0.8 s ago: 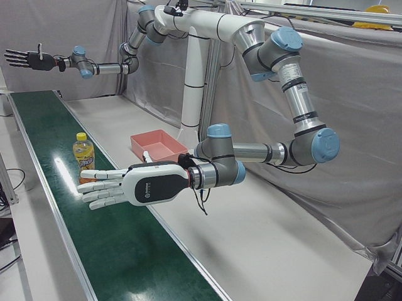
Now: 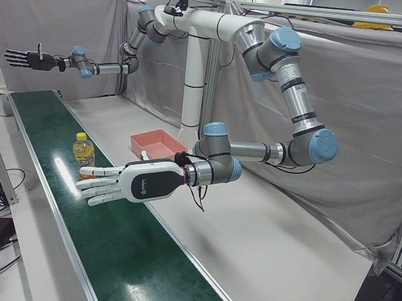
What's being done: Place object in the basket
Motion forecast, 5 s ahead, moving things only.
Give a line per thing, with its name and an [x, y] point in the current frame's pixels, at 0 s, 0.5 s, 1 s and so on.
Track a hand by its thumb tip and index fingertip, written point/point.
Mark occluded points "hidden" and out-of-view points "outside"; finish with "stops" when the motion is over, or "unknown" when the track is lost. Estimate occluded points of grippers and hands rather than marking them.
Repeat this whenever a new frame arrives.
yellow-capped drink bottle: [85, 161] [85, 161] [85, 161] [85, 161] [84, 160] [84, 159] [83, 157] [88, 144] [99, 134] [118, 125] [136, 117]
right robot hand: [144, 152]/[80, 171] [133, 151]/[72, 169] [123, 151]/[64, 168] [114, 151]/[55, 167] [105, 148]/[54, 162] [94, 143]/[60, 151] [82, 138]/[67, 140] [85, 127]/[72, 128] [96, 118]/[85, 119] [115, 111]/[106, 112] [134, 104]/[126, 105]

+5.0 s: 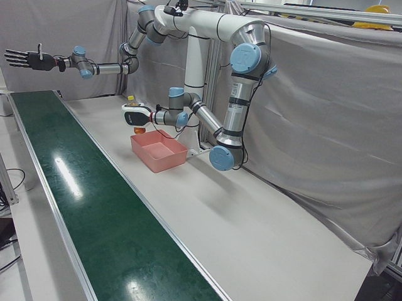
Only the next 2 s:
yellow-capped drink bottle: [136, 117] [148, 132] [156, 141] [158, 145] [160, 148]
right robot hand: [134, 104]/[126, 105] [147, 120]/[138, 122] [156, 128]/[142, 131] [164, 127]/[138, 132] [171, 125]/[134, 132]

